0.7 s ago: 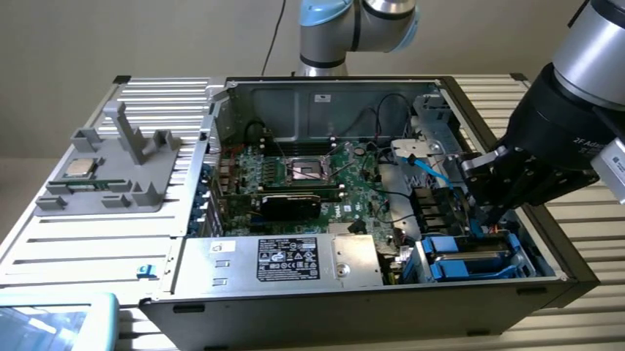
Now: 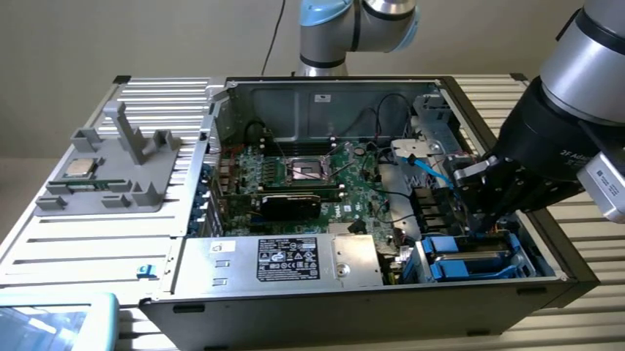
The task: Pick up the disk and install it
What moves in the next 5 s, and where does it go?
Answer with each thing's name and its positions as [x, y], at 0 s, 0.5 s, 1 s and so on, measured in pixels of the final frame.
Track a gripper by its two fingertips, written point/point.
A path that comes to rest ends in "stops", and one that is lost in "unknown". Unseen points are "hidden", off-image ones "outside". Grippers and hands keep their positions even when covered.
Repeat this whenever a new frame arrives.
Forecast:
gripper: [478, 223]/[478, 223] [478, 227]/[479, 227] [478, 230]/[478, 230] [477, 231]/[478, 231] [476, 232]/[477, 232] [479, 228]/[480, 228] [490, 223]/[490, 223] [497, 223]/[498, 223] [495, 226]/[495, 226] [493, 228]/[493, 228] [491, 230]/[491, 230]

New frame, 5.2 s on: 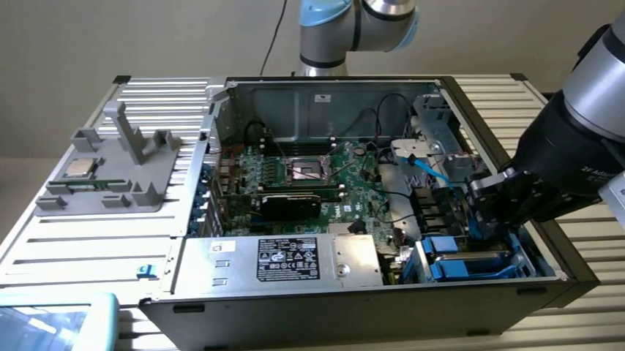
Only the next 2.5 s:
gripper: [490, 230]/[491, 230] [490, 231]/[490, 231] [492, 228]/[492, 228] [500, 217]/[501, 217] [503, 207]/[504, 207] [503, 199]/[503, 199]

